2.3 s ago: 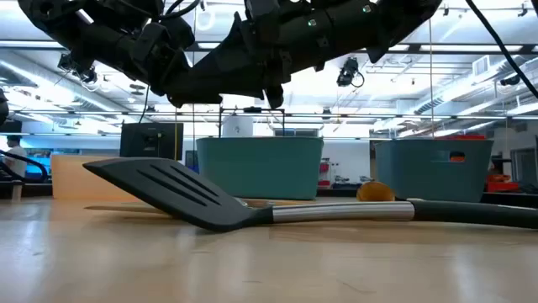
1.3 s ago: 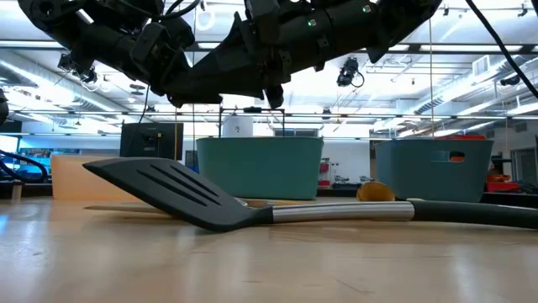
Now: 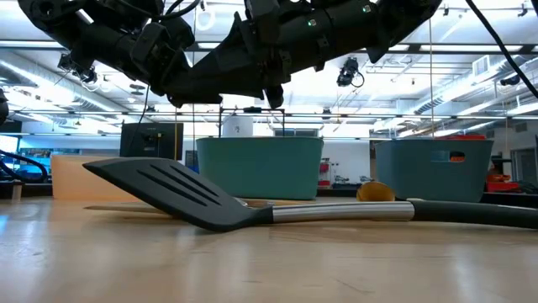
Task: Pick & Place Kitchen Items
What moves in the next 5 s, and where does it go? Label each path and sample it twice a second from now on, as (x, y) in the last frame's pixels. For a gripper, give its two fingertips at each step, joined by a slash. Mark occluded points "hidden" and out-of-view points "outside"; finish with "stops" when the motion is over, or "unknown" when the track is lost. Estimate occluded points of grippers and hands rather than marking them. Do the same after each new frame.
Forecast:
robot's left gripper: (221, 101)/(219, 96) (223, 97)/(222, 91) (211, 114)/(208, 107) (185, 139)/(181, 134) (165, 148)/(160, 143) (168, 146)/(163, 140) (170, 144)/(164, 138) (172, 142)/(167, 136) stops
robot's right gripper: (192, 74)/(199, 86) (190, 70)/(198, 83) (189, 66)/(196, 79) (215, 104)/(220, 112) (290, 151)/(292, 153) (381, 176)/(379, 176) (416, 173)/(414, 172) (434, 179)/(432, 179) (419, 182)/(415, 182) (425, 199)/(420, 198) (423, 209)/(418, 208)

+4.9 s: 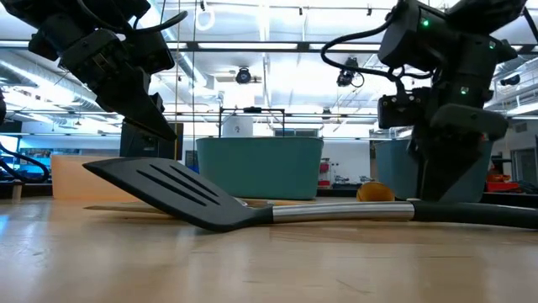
knife with pale handle: (467, 206) (467, 206) (467, 206) (467, 206) (467, 206) (467, 206) (471, 198) (444, 170) (401, 133) (374, 108) (340, 95)
robot's right gripper: (424, 208)/(419, 207) (423, 214)/(419, 213) (419, 213)/(414, 212) (420, 225)/(415, 222) (427, 228)/(422, 225) (427, 227)/(424, 226) (426, 210)/(423, 208) (390, 176)/(387, 175) (339, 130)/(339, 130) (303, 91)/(305, 93) (276, 67)/(279, 69)

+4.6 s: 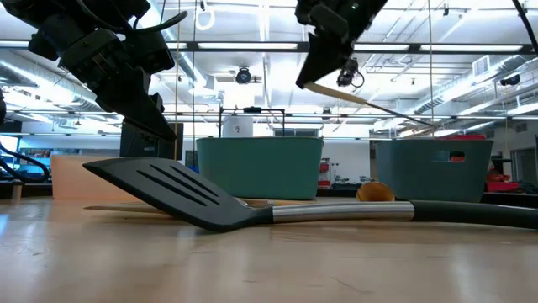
knife with pale handle: (369, 104) (332, 93) (305, 82) (290, 90) (263, 108) (258, 134) (258, 150) hidden hidden hidden hidden
robot's left gripper: (173, 140)/(168, 134) (174, 140)/(169, 134) (179, 135)/(173, 129) (181, 132)/(176, 125) stops
robot's right gripper: (298, 85)/(300, 87) (272, 61)/(275, 64) (263, 44)/(266, 47) (260, 55)/(263, 57) (229, 76)/(233, 78) (231, 116)/(235, 117) (232, 139)/(236, 140) (232, 147)/(237, 148) (231, 146)/(238, 147) (235, 124)/(242, 126) (255, 98)/(259, 103)

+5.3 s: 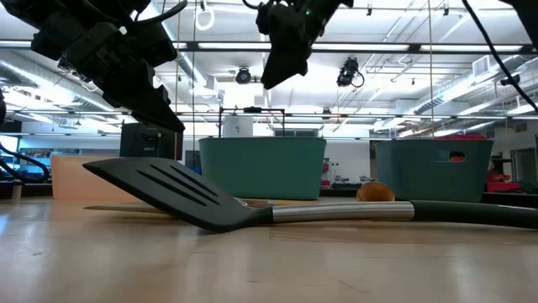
robot's right gripper: (264, 82)/(267, 87) (278, 61)/(279, 71) (305, 38)/(304, 49) (364, 46)/(356, 59) (437, 135)/(419, 141) (453, 194)/(433, 194) (453, 203)/(434, 202) (438, 190)/(421, 189) (431, 206)/(415, 204) (420, 224)/(407, 221) (421, 243)/(408, 238)

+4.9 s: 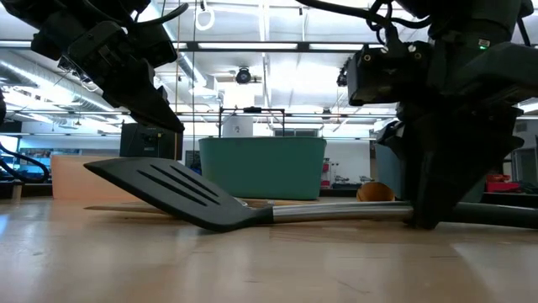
black slotted spatula: (309, 205) (311, 205) (312, 205) (303, 199) (321, 124) (341, 65) (357, 44) (376, 61) (417, 58) (431, 63) (438, 88)
robot's right gripper: (421, 238)/(407, 234) (417, 245)/(408, 240) (420, 241)/(410, 236) (408, 208)/(399, 206) (401, 146)/(391, 148) (401, 66)/(395, 72) (386, 52)/(384, 56) (382, 71)/(385, 74) (421, 66)/(427, 68) (437, 71)/(444, 72) (443, 97)/(451, 97)

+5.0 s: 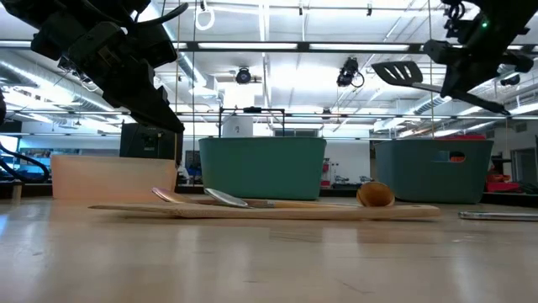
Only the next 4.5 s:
black slotted spatula: (438, 88) (426, 94) (421, 114) (418, 128) (418, 139) (418, 149) (419, 160) stops
robot's right gripper: (443, 97)/(451, 97) (432, 105)/(439, 106) (428, 124)/(436, 125) (429, 135)/(437, 135) (430, 162)/(438, 163) (430, 169)/(437, 171) (422, 165)/(441, 171) (412, 156)/(428, 162) (397, 128)/(409, 135) (381, 104)/(389, 115)

